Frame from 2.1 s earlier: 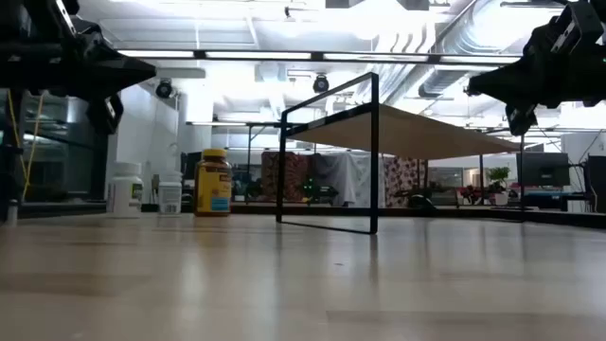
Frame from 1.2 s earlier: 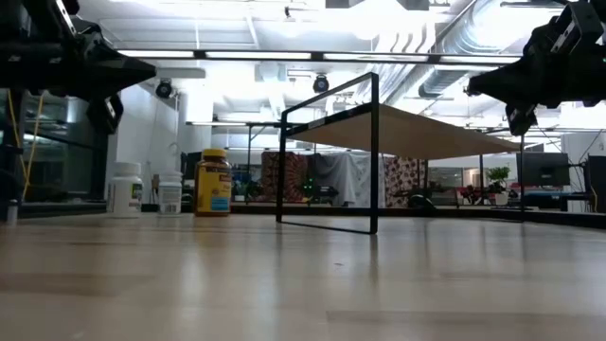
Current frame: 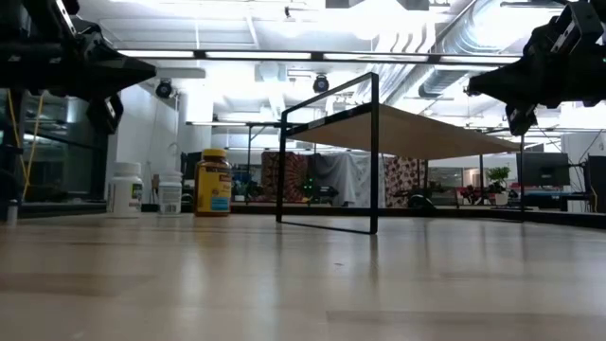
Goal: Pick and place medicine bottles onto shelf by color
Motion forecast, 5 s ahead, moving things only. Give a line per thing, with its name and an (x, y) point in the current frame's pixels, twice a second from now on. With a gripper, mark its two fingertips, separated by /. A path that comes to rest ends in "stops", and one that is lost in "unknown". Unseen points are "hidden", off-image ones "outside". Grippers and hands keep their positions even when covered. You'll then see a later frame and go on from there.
robot's left gripper: (161, 54)/(160, 54) (161, 54)/(161, 54) (162, 50)/(162, 50) (161, 20)/(161, 20) outside (132, 64)/(146, 57) (130, 111)/(154, 107) (121, 138)/(145, 140) (123, 151)/(147, 155) (125, 157)/(147, 160) (119, 156)/(133, 158)

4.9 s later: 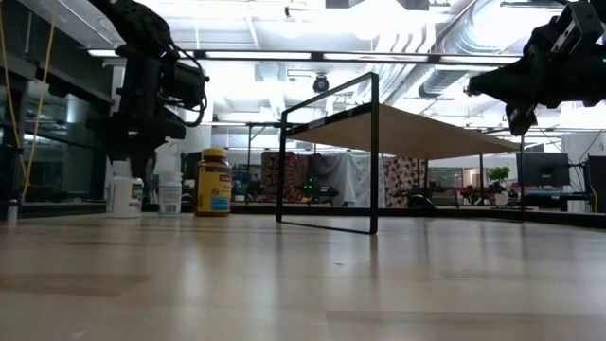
large white medicine bottle: (125, 189) (101, 152) (209, 58) (298, 61) (307, 78) (309, 92) (324, 101) stops
robot's left gripper: (126, 157)/(140, 159) (111, 116)/(122, 117) (209, 32)/(217, 23) (293, 36)/(300, 26) (305, 53)/(309, 46) (298, 64)/(302, 58) (306, 62)/(311, 56) (298, 22)/(305, 12) outside outside outside
robot's right gripper: (468, 85)/(468, 85) (468, 85)/(468, 85) (468, 85)/(468, 85) (468, 85)/(468, 85) (468, 85)/(468, 85) (468, 85)/(468, 85) (468, 85)/(468, 85) (468, 85)/(468, 85) (468, 85)/(468, 85) (468, 85)/(468, 85) (485, 11)/(485, 12)

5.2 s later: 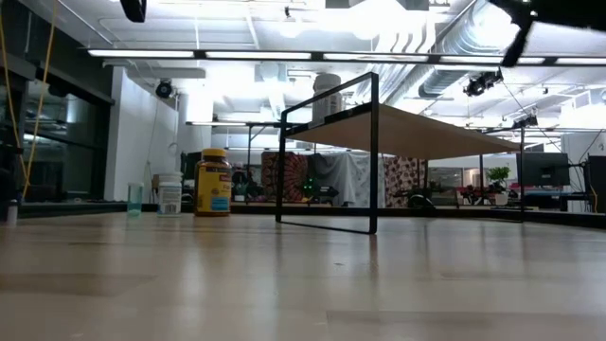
large white medicine bottle: (328, 99) (328, 99) (325, 99) (320, 99) stops
robot's right gripper: outside (374, 79)/(374, 79) (338, 119)/(338, 119) (330, 114)/(330, 114) (325, 107)/(325, 107) (376, 50)/(376, 50) outside outside outside outside outside

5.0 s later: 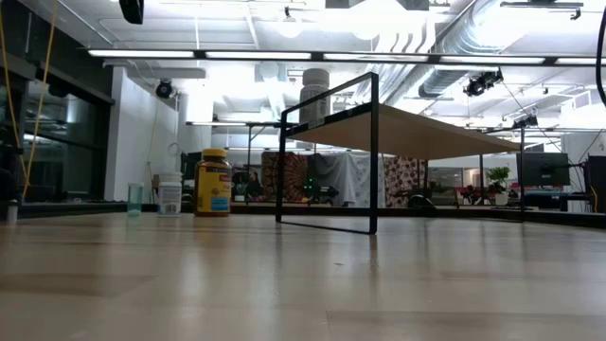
translucent orange pill bottle: hidden hidden hidden hidden hidden hidden (372, 43) (360, 82) (356, 90) (356, 95) (356, 96)
robot's right gripper: outside outside outside outside outside outside (367, 35)/(375, 43) (360, 76)/(371, 82) (357, 85)/(368, 90) (348, 85)/(365, 93) (344, 83)/(363, 93)

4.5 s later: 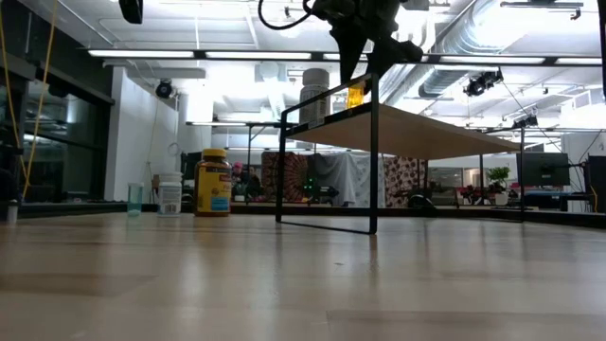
translucent orange pill bottle: (356, 96) (356, 96) (357, 96) (357, 96) (357, 96) (354, 96) (343, 98) stops
robot's right gripper: (347, 85)/(364, 93) (344, 82)/(363, 92) (354, 76)/(372, 85) (374, 54)/(388, 63) (390, 97)/(392, 98) (364, 113)/(364, 113) (354, 103)/(354, 103) (386, 90)/(386, 90) outside outside/(512, 2) outside

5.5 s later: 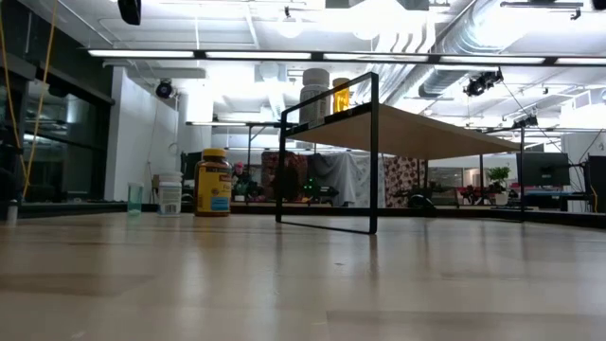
green bottle with white cap: hidden hidden hidden hidden hidden hidden hidden hidden (375, 38) (372, 52) (369, 70)
robot's right gripper: outside outside outside outside outside outside outside outside outside/(406, 9) (376, 29)/(393, 42) (367, 50)/(386, 61)

